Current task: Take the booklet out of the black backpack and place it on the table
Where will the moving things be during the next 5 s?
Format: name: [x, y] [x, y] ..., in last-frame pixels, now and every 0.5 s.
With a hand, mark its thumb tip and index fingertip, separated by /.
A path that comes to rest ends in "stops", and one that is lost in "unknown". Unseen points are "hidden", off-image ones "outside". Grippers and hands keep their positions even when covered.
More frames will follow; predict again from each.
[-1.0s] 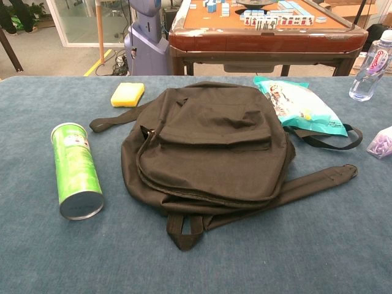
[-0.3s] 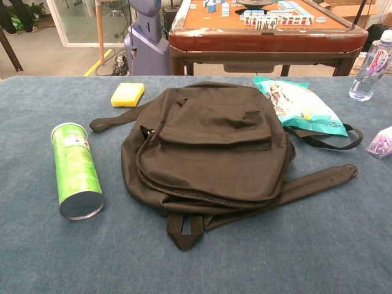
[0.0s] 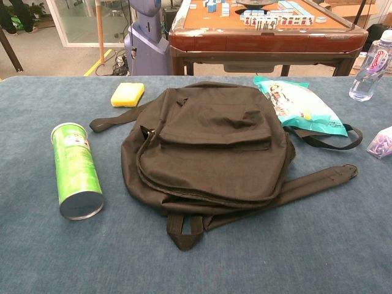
black backpack: [208, 152] [208, 152] [208, 152] [208, 152] [208, 152] [208, 150] [207, 143] [208, 131] stops
left robot hand: outside [103, 153]/[147, 89] [165, 187]/[202, 142] [187, 206]/[219, 165] [196, 192]/[214, 160] [194, 130]/[204, 123] [195, 75]/[203, 69] [195, 48]/[202, 41] [196, 52]/[203, 45] [192, 55]/[200, 47] [189, 51]/[196, 44]
right robot hand: outside outside outside outside outside outside outside [328, 130]/[317, 136] [248, 151]/[243, 151] [235, 163]/[233, 152] [236, 179]/[233, 160]

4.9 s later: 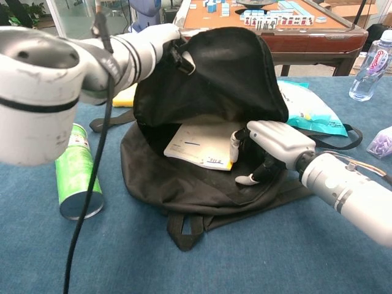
black backpack: [208, 130] [210, 132] [210, 133] [210, 132] [210, 132] [209, 132] [208, 134] [207, 137] [208, 148] [208, 152] [208, 152]
white and yellow booklet: [208, 139] [208, 139] [208, 139] [207, 138] [207, 137] [207, 133] [208, 129] [261, 68] [341, 18] [351, 41] [304, 108]
left robot hand: [184, 52]/[192, 44] [205, 48]/[212, 42] [208, 53]/[214, 45] [203, 52]/[210, 44] [201, 50]/[208, 44] [194, 56]/[202, 48] [187, 61]/[193, 55] [173, 70]/[179, 63] [172, 98]/[176, 82] [167, 65]/[160, 59] [145, 58]/[137, 55]
right robot hand: [236, 179]/[233, 161] [235, 176]/[234, 158] [230, 171]/[229, 154] [219, 167]/[219, 155] [215, 158]/[215, 153] [217, 147]/[218, 142] [220, 133]/[219, 125] [292, 28]/[288, 24] outside outside [301, 82]/[299, 69]

